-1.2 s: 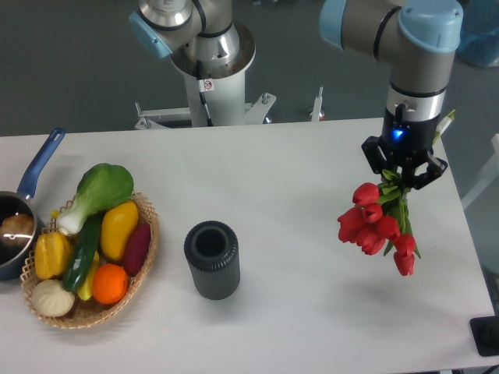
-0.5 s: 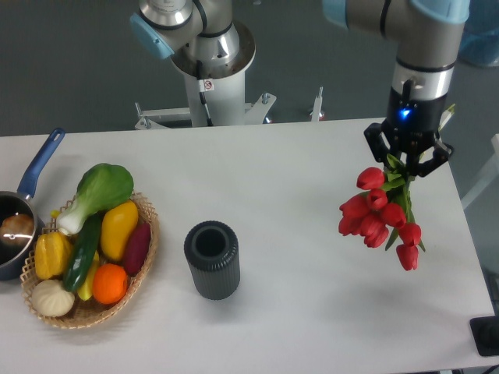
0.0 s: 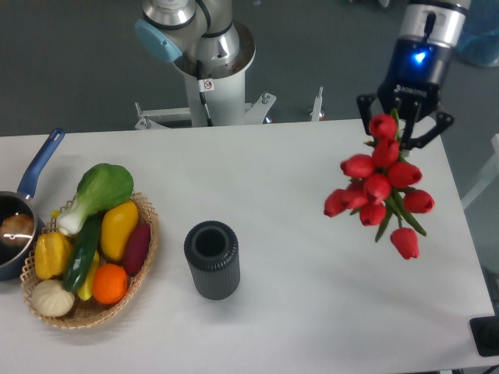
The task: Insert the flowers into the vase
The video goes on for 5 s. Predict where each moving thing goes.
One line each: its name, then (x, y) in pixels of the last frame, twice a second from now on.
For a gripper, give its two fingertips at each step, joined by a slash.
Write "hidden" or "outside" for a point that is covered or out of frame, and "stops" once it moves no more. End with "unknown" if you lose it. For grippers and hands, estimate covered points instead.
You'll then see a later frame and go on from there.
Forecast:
red tulip bouquet: (382, 184) (320, 164) (258, 144) (226, 145) (219, 160) (213, 171) (206, 183) (201, 195) (200, 206) (206, 215) (219, 226)
gripper: (387, 169)/(387, 169) (309, 151)/(309, 151) (241, 128)/(241, 128) (228, 155)/(228, 155) (225, 174)/(225, 174) (214, 186)/(214, 186) (214, 195)/(214, 195) (211, 205)/(211, 205) (198, 212)/(198, 212) (206, 218)/(206, 218) (222, 231)/(222, 231)

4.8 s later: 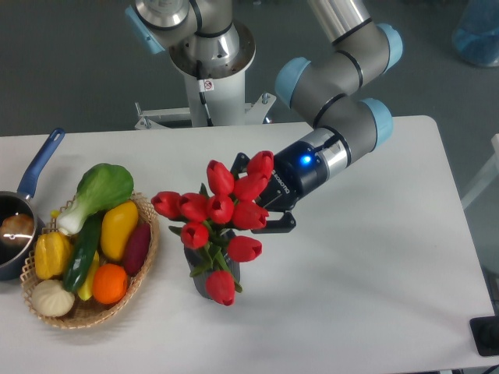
red tulip bouquet: (216, 222) (226, 233) (232, 237) (226, 242) (220, 245) (213, 248) (210, 247) (215, 241) stops
gripper: (217, 224)/(217, 224) (225, 237)/(225, 237) (231, 239)/(231, 239) (228, 242)/(228, 242) (222, 245)/(222, 245) (216, 247)/(214, 245) (237, 263)/(206, 224) (245, 263)/(213, 224) (260, 261)/(227, 223) (285, 252)/(248, 217) (331, 234)/(288, 202)

